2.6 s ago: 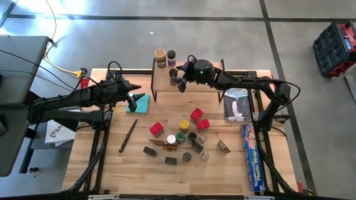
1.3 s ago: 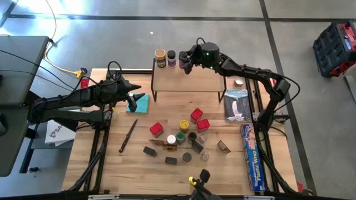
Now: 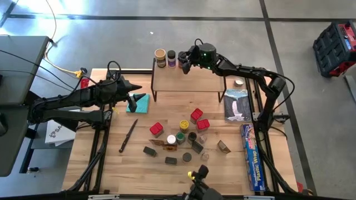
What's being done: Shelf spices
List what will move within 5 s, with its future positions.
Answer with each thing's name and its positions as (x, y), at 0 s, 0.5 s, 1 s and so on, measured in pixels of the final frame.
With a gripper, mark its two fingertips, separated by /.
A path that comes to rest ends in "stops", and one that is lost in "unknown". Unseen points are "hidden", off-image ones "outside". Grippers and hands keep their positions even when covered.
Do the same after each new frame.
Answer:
black-capped jar of dark spice: (192, 138) (192, 138) (192, 138) (192, 138) (192, 138) (192, 138) (192, 138) (192, 138) (193, 133) (193, 128) (194, 89)
robot's left gripper: (142, 87)/(146, 93) (142, 87)/(146, 94) (143, 88)/(146, 94) (142, 87)/(146, 94) (145, 87)/(149, 94) (149, 93)/(152, 101) (150, 92)/(153, 99) stops
robot's right gripper: (178, 58)/(183, 52) (177, 59)/(182, 52) (177, 56)/(183, 47) (188, 65)/(192, 53) (187, 117)/(186, 104) (193, 136)/(196, 124) (192, 139)/(194, 128) (188, 140)/(190, 129) (189, 140)/(190, 131) (188, 132)/(189, 125) (191, 88)/(194, 81)

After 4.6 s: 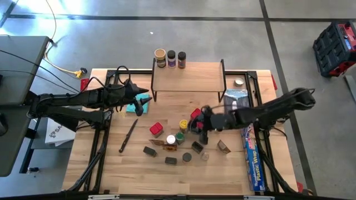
black-capped jar of dark spice: (193, 127) (194, 79) (191, 65) (193, 60) stops
robot's right gripper: (189, 127)/(190, 119) (191, 78)/(194, 71) (188, 61)/(191, 55) (190, 58)/(193, 54) (189, 59)/(192, 54) (188, 58)/(192, 52) (188, 58)/(192, 51) (192, 49)/(197, 41) (196, 88)/(197, 77) (195, 125)/(193, 115) (196, 134)/(196, 122)

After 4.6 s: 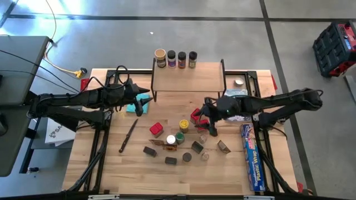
green-capped spice jar: (180, 138) (180, 138) (180, 138) (180, 138) (180, 138) (180, 138) (180, 138) (180, 138) (184, 140) (198, 161) (206, 161)
robot's left gripper: (150, 91)/(153, 98) (151, 93)/(154, 100) (152, 96)/(154, 104) (152, 100)/(154, 108) (151, 99)/(153, 107) (155, 101)/(157, 109) (157, 101)/(159, 109) (157, 101)/(160, 109) (158, 102)/(160, 110) (157, 111)/(158, 120) (154, 115)/(155, 125)
robot's right gripper: (195, 127)/(193, 117) (196, 134)/(195, 122) (188, 134)/(186, 122) (188, 130)/(186, 119) (189, 126)/(186, 115) (184, 140)/(179, 129) (180, 143)/(175, 133) (180, 142)/(177, 136) (183, 136)/(180, 129) (202, 174)/(201, 165) (213, 169)/(216, 162)

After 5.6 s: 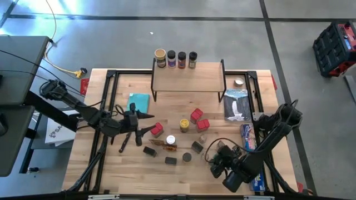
green-capped spice jar: (215, 162) (215, 162) (215, 163) (214, 164) (212, 165) (212, 161) hidden hidden hidden (208, 153) (206, 142)
robot's right gripper: (212, 160)/(218, 155) (211, 163)/(216, 157) (214, 167)/(220, 161) (210, 167)/(216, 162) (215, 177)/(213, 166) (220, 174)/(213, 165) (216, 171)/(210, 162) (216, 171)/(209, 163) (214, 170)/(208, 162) (213, 168)/(209, 161) (205, 163)/(205, 154)

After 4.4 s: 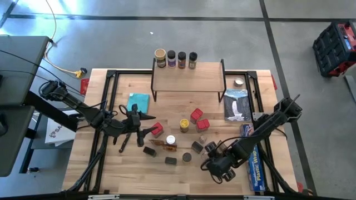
green-capped spice jar: (208, 154) (207, 151) (200, 108) (202, 76) (205, 63) stops
robot's left gripper: (156, 118)/(158, 127) (156, 118)/(158, 127) (156, 118)/(158, 127) (156, 116)/(158, 125) (157, 102)/(160, 111) stops
robot's right gripper: (214, 169)/(209, 161) (206, 166)/(206, 158) (204, 121)/(206, 113) (206, 72)/(209, 65) (206, 62)/(208, 56) (204, 61)/(205, 54) (202, 61)/(204, 52) (201, 59)/(202, 50) (205, 60)/(206, 50) (199, 99)/(198, 88) (192, 132)/(194, 121)

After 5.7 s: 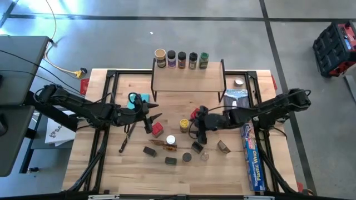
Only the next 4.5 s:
red-lidded spice container: (157, 130) (157, 130) (157, 130) (157, 130) (157, 130) (157, 130) (157, 129) (156, 127) (155, 123) (155, 122)
robot's left gripper: (159, 105)/(162, 113) (176, 114)/(178, 121) (181, 116)/(183, 124) (171, 115)/(173, 128) (155, 114)/(160, 125) (153, 118)/(159, 127) (156, 122)/(160, 132) (156, 121)/(159, 129) (150, 117)/(151, 126) (153, 118)/(153, 127)
robot's right gripper: (188, 131)/(188, 120) (189, 124)/(190, 114) (194, 125)/(195, 115) (194, 126)/(195, 116) (192, 125)/(193, 115) (192, 122)/(193, 112) (191, 122)/(193, 112) (191, 123)/(193, 113) (189, 127)/(189, 117) (185, 126)/(185, 115)

